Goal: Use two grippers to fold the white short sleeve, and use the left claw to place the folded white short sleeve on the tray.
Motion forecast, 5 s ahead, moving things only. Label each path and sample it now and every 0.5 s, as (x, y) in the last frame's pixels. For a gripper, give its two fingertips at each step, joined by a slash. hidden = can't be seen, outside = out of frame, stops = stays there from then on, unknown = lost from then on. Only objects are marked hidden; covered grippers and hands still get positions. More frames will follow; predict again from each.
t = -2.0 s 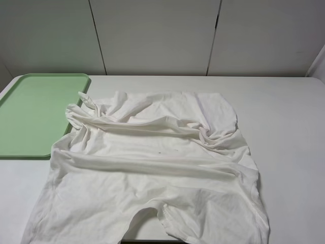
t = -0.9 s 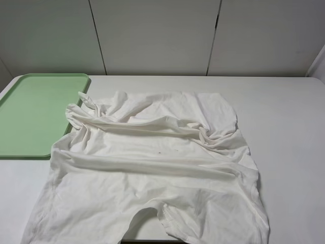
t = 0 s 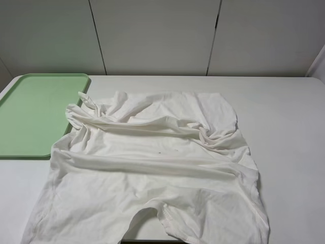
left gripper: outside outside outside (45, 140)/(24, 112) (56, 143)/(36, 118) (69, 139)/(51, 114) (86, 145)/(70, 122) (98, 149)/(82, 124) (100, 139)/(84, 114) (103, 138)/(87, 111) (107, 144)/(94, 115)
right gripper: outside outside (301, 144)/(319, 107) (261, 149)/(284, 111) (246, 166)/(263, 132) (237, 175)/(252, 143) (234, 178)/(249, 148) (231, 181)/(246, 154) (230, 185)/(239, 165) (237, 181)/(240, 171) (243, 182)/(240, 176)

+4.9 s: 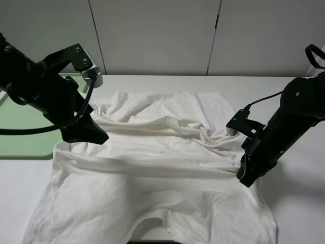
white short-sleeve shirt: (152, 171) (152, 171) (152, 171) (152, 171) (154, 171) (156, 170) (158, 170) (162, 133) (166, 85) (168, 72) (170, 91)
left gripper: (106, 139)/(92, 110) (106, 154)/(97, 126) (89, 157)/(89, 128) (73, 164)/(81, 136) (72, 162)/(80, 141) (74, 157)/(80, 144) (77, 151)/(81, 147) outside outside outside outside
right gripper: (243, 182)/(240, 176) (244, 183)/(241, 177) (243, 183)/(240, 177) (243, 182)/(240, 177) (244, 177)/(242, 172) (246, 170)/(243, 165) (248, 163)/(245, 158) outside outside outside outside

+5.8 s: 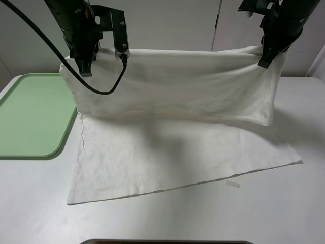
white short-sleeve shirt: (172, 121) (168, 120) (168, 128) (172, 139) (172, 144) (171, 146) (168, 156) (167, 160) (167, 161) (168, 166) (168, 167)
left gripper: (87, 59)/(91, 58) (85, 57)/(89, 55) (83, 75)/(87, 74) (83, 108)/(87, 107) (78, 120)/(82, 118) (79, 126)/(82, 125) (82, 150)/(86, 149) (80, 146)/(85, 144) (79, 138)/(84, 136) (85, 172)/(90, 170) (81, 201)/(88, 196)
right gripper: (264, 54)/(265, 49) (257, 46)/(255, 42) (256, 63)/(253, 60) (260, 79)/(257, 76) (259, 84)/(256, 81) (260, 109)/(258, 106) (265, 134)/(263, 131) (271, 133)/(268, 130) (275, 129)/(273, 126) (279, 145)/(277, 142) (283, 168)/(278, 163)

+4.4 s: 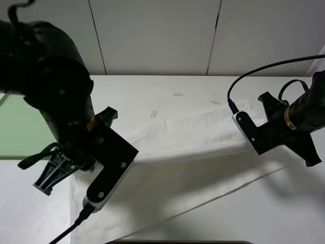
left gripper: (86, 168)/(90, 167) (83, 201)/(88, 198) (62, 195)/(87, 164) (64, 127)/(69, 103) (66, 63)/(47, 52) outside outside outside outside outside outside
right gripper: (279, 142)/(276, 139) (282, 167)/(279, 164) (289, 167)/(275, 143) (298, 116)/(297, 97) (306, 55)/(321, 46) (306, 63)/(324, 51) (315, 39)/(324, 30) (314, 41)/(324, 28) (314, 42)/(324, 28) (313, 44)/(324, 30) (310, 51)/(324, 34)

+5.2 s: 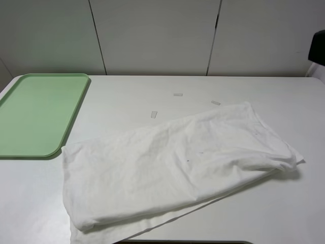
right gripper: (309, 53)/(324, 36) (305, 84)/(324, 60) (301, 114)/(324, 85) (298, 149)/(322, 113) (280, 144)/(307, 119) (259, 128)/(289, 118) (247, 118)/(278, 117) (250, 118)/(277, 117) (252, 123)/(276, 121) (249, 126)/(270, 125) (250, 124)/(267, 124)

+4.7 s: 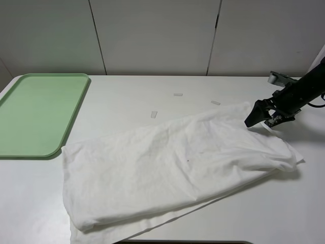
white short-sleeve shirt: (168, 168) (174, 166) (179, 164) (183, 162) (174, 165) (163, 169) (160, 170) (156, 172) stops
right gripper: (247, 125)/(268, 125) (252, 124)/(267, 123) (258, 122)/(266, 121) (256, 114)/(260, 112) (224, 117)/(228, 115) (200, 124)/(204, 122) (191, 124)/(196, 122) (167, 127)/(181, 125) (157, 131)/(189, 121) (206, 103)/(238, 84) (281, 41)/(312, 26)

